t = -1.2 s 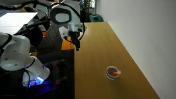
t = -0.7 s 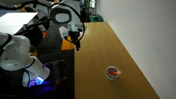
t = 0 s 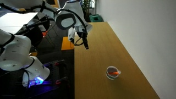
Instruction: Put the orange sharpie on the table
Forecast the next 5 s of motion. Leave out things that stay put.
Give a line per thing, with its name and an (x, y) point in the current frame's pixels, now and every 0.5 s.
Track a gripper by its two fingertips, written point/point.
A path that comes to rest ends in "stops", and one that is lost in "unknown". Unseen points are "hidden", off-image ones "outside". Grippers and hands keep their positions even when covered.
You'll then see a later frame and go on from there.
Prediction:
gripper: (88, 48)/(86, 42) (97, 51)/(97, 45) (105, 55)/(105, 49) (111, 61)/(110, 54) (113, 64)/(111, 56) (112, 65)/(111, 57) (112, 68)/(111, 60) (111, 70)/(112, 63) (112, 73)/(114, 66) (115, 75)/(116, 69) (116, 74)/(117, 72)

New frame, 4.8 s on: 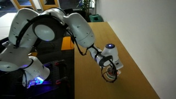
orange sharpie: (114, 73) (114, 73) (114, 73) (115, 70) (114, 64) (107, 56) (98, 53) (93, 52) (92, 54) (92, 56) (92, 57)
gripper: (116, 75)/(117, 71) (117, 74)/(117, 72) (118, 74)/(118, 72) (118, 70)/(119, 69) (118, 64)/(118, 62) (111, 54)/(110, 53) (102, 52)/(101, 50) (97, 51)/(96, 50) (95, 53)/(94, 52) (97, 54)/(95, 50) (99, 52)/(96, 47)

